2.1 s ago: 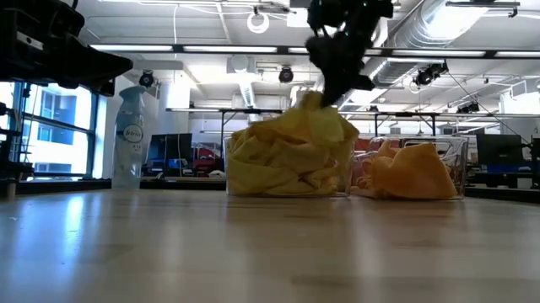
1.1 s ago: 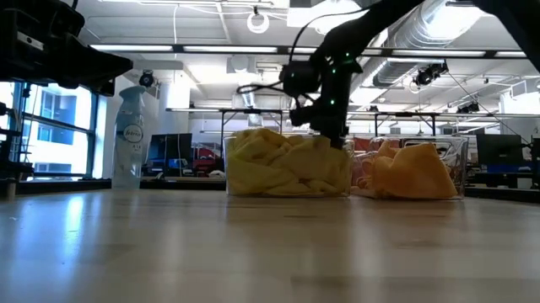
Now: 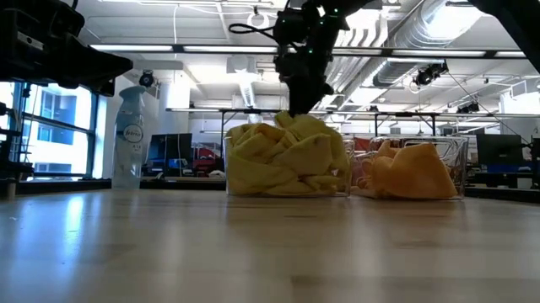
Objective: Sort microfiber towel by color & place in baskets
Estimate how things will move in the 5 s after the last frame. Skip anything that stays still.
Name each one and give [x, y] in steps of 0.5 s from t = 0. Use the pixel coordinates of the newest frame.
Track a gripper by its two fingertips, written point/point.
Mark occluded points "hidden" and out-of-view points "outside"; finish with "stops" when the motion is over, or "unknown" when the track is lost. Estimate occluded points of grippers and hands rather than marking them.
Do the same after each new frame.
yellow microfiber towel: [310, 143] [310, 154] stops
robot's right gripper: [295, 116]/[301, 119] [288, 174]/[294, 174] [285, 135]/[291, 137] [257, 104]/[265, 107] [257, 167]/[265, 167] [252, 140]/[260, 142] [284, 112]/[291, 113] [370, 81]/[378, 89] outside outside outside

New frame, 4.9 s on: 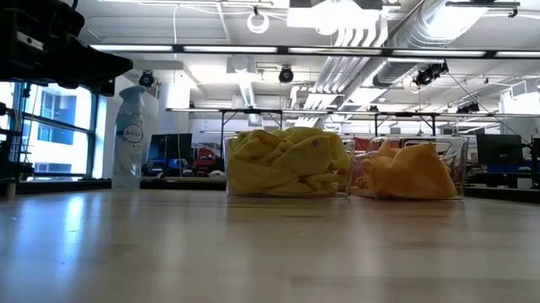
orange microfiber towel: hidden hidden hidden hidden [387, 96] [386, 131] [382, 154] [383, 154] [384, 155] [385, 159] [386, 159]
robot's right gripper: outside outside [479, 178]/[479, 178] [389, 75]/[389, 75] [400, 51]/[401, 51] [394, 98]/[394, 98] [379, 154]/[379, 154] [368, 168]/[369, 168] [364, 133]/[376, 134] [382, 169]/[392, 168] [385, 172]/[394, 170]

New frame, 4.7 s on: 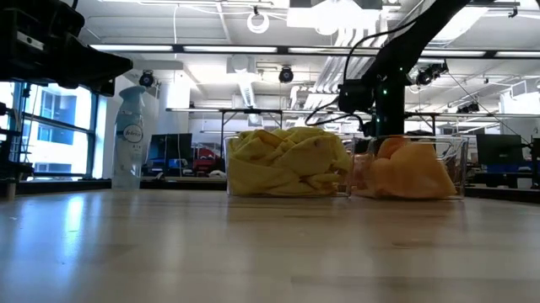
robot's right gripper: [386, 180]/[396, 178] [385, 155]/[394, 154] [394, 148]/[405, 148] [398, 166]/[409, 165] [388, 105]/[397, 106] [380, 118]/[381, 119] [383, 125]/[383, 125] [407, 92]/[407, 92] [427, 92]/[427, 92] [432, 88]/[432, 88] [432, 89]/[432, 89]

